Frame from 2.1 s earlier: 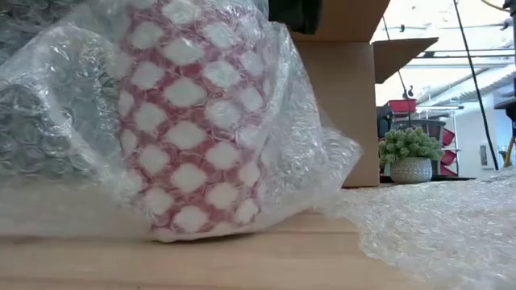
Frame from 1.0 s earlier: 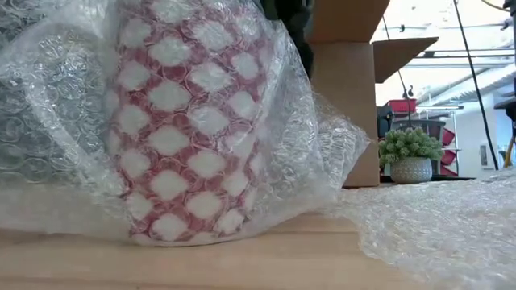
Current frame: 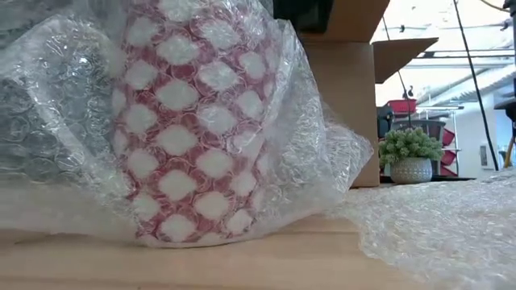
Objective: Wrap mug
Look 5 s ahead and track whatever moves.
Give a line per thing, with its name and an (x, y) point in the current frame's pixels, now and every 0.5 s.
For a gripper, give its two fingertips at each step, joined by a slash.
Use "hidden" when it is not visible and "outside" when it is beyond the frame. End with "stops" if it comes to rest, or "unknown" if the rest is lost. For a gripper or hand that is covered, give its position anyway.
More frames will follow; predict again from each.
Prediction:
red and white diamond mug: (185, 114) (193, 114) (200, 114) (200, 116) (200, 116) (209, 116) (214, 116) (215, 116) (223, 116) (246, 74) (286, 4)
clear bubble wrap sheet: (163, 122) (162, 121) (161, 119) (161, 119) (165, 115) (171, 113) (175, 113) (180, 113) (186, 113) (238, 77) (322, 16)
right gripper: (218, 85)/(234, 79) (216, 83)/(232, 78) (214, 81)/(230, 77) (214, 81)/(230, 77) (214, 81)/(230, 77) (218, 67)/(234, 63) (220, 55)/(236, 51) (223, 54)/(239, 50) (230, 56)/(246, 52) outside outside

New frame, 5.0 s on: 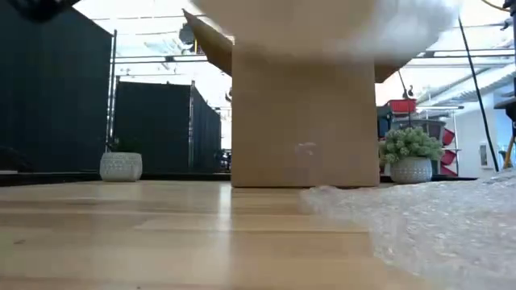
left gripper: outside outside outside (150, 79)/(143, 63) (146, 91)/(142, 80) (155, 93)/(152, 81) (164, 95)/(162, 83) (205, 108)/(204, 92) (229, 124)/(227, 107) (226, 135)/(225, 117) (218, 142)/(218, 122)
right gripper: outside outside outside outside (310, 105)/(318, 101) outside outside outside outside (384, 171)/(377, 162) (355, 201)/(347, 193)

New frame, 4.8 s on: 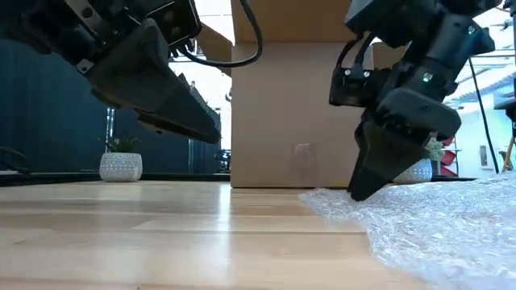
clear bubble wrap sheet: (439, 224) (429, 221) (356, 183) (282, 145) (281, 145) (327, 151) (377, 166) (382, 173) (361, 170) (352, 176) (348, 177)
left gripper: (218, 142)/(218, 122) (218, 142)/(218, 122) (250, 157)/(248, 141) (282, 173)/(278, 160) (302, 197)/(297, 189) (177, 193)/(182, 189) (197, 136)/(204, 131) (228, 169)/(234, 165) (215, 195)/(222, 192) (211, 176)/(218, 171) (223, 190)/(231, 187)
right gripper: (358, 201)/(349, 192) (350, 201)/(343, 195) (330, 192)/(323, 186) (310, 184)/(302, 177) (337, 145)/(329, 140) (378, 89)/(370, 85) outside outside outside outside outside

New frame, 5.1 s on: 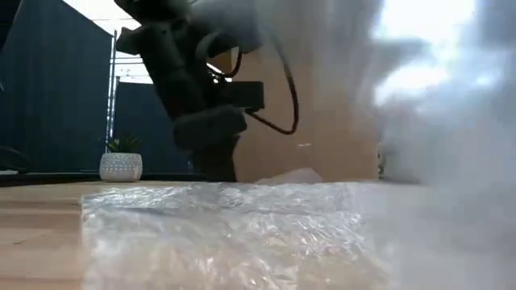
clear bubble wrap sheet: (347, 177) (310, 230) (304, 230) (297, 230) stops
left gripper: (226, 195)/(234, 193) (202, 195)/(210, 192) (200, 188)/(206, 185) (198, 182)/(203, 178) (198, 178)/(202, 174) (199, 177)/(204, 173) (200, 175)/(205, 171) (201, 175)/(206, 171) (201, 175)/(206, 171) (192, 167)/(198, 163) (178, 155)/(184, 151)

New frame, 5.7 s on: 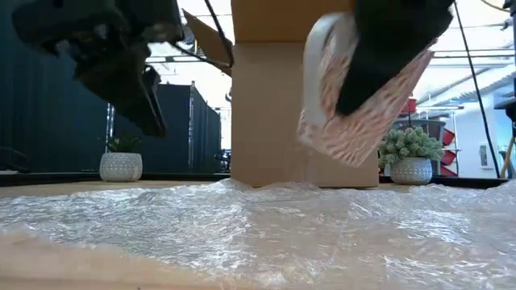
clear bubble wrap sheet: (294, 230) (294, 230) (292, 231) (278, 235) (267, 237) (265, 236) (261, 235) (260, 236) (260, 236) (262, 235) (270, 222)
orange floral mug: (361, 86) (340, 114) (332, 130) (355, 126) (384, 104) (387, 116) (369, 124) (355, 129) stops
left gripper: (158, 137)/(165, 133) (158, 150)/(165, 146) (159, 157)/(165, 154) (157, 159)/(163, 156) (163, 170)/(169, 166) (171, 199)/(180, 194) (171, 198)/(180, 193) (171, 196)/(179, 191) (171, 196)/(179, 191) (171, 196)/(179, 191) (168, 188)/(176, 184)
right gripper: (341, 115)/(351, 106) (323, 143)/(332, 133) (319, 159)/(327, 148) (352, 154)/(353, 143) (390, 125)/(382, 116) (394, 142)/(386, 132) (380, 136)/(372, 127) (395, 93)/(375, 87) outside outside outside

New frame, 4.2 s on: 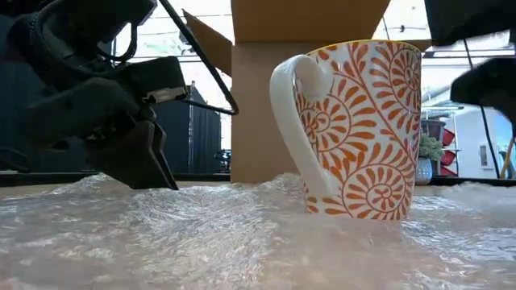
clear bubble wrap sheet: (260, 236) (263, 234) (276, 213) (288, 192) (298, 176) (298, 176) (314, 182) (319, 184) (321, 184) (292, 168) (270, 157)
left gripper: (171, 196)/(179, 191) (171, 196)/(179, 191) (166, 184)/(173, 179) (161, 172)/(167, 167) (156, 162)/(163, 158) (158, 163)/(164, 159) (159, 163)/(165, 159) (123, 176)/(131, 172) (78, 192)/(89, 188) (89, 177)/(101, 173) (105, 164)/(117, 160)
right gripper: outside outside outside outside outside outside (359, 109)/(351, 105) (357, 128)/(348, 124) (354, 152)/(346, 148) (351, 157)/(343, 153) (350, 157)/(342, 153)

